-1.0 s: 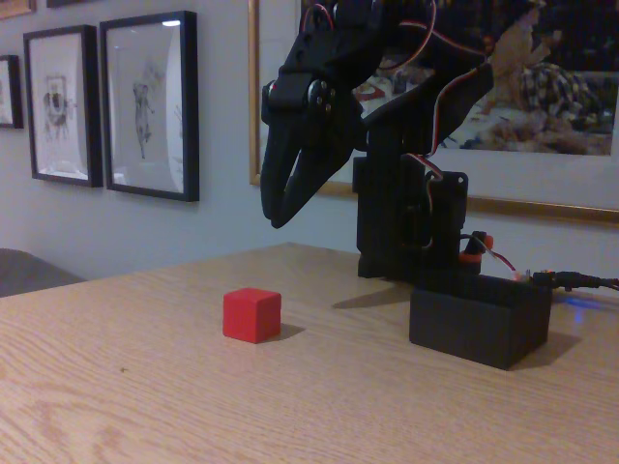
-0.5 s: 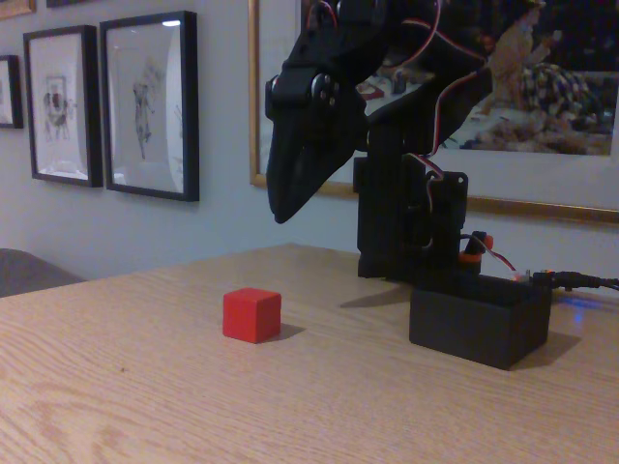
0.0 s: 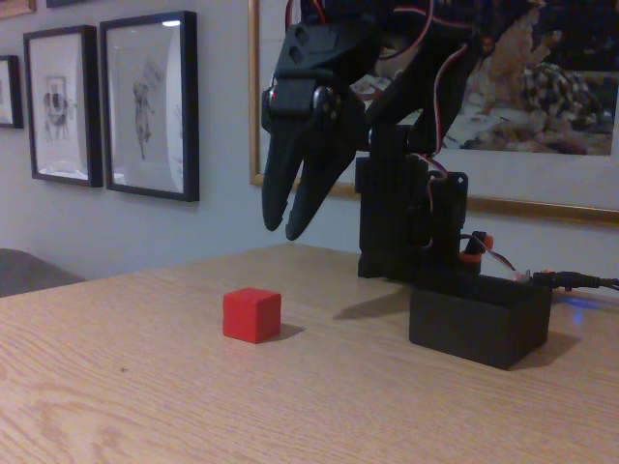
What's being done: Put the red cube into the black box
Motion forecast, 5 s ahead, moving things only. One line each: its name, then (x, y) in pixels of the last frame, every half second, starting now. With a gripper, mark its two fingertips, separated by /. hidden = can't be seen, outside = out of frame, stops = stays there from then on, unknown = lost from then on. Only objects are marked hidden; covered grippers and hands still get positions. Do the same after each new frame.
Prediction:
red cube: (251, 315) (251, 315) (251, 315) (251, 315) (256, 303) (289, 245) (414, 181) (497, 249) (487, 273) (471, 272) (496, 324)
black robot gripper: (271, 230)/(291, 240) (247, 242)/(288, 255) (232, 284)/(276, 286) (229, 324)/(274, 308) (243, 321)/(274, 305) (280, 260)/(302, 249) (425, 197)/(407, 191) (526, 272)/(485, 255) (512, 302)/(476, 281) (493, 301)/(461, 279) (449, 266)/(427, 258)

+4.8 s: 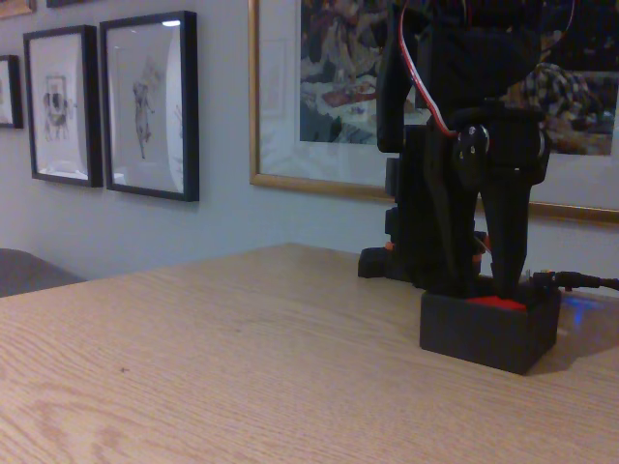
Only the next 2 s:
black robot gripper: (505, 299)/(462, 288) (366, 218)/(373, 213) (333, 218)/(340, 217) (301, 218)/(307, 222) (276, 218)/(280, 226)

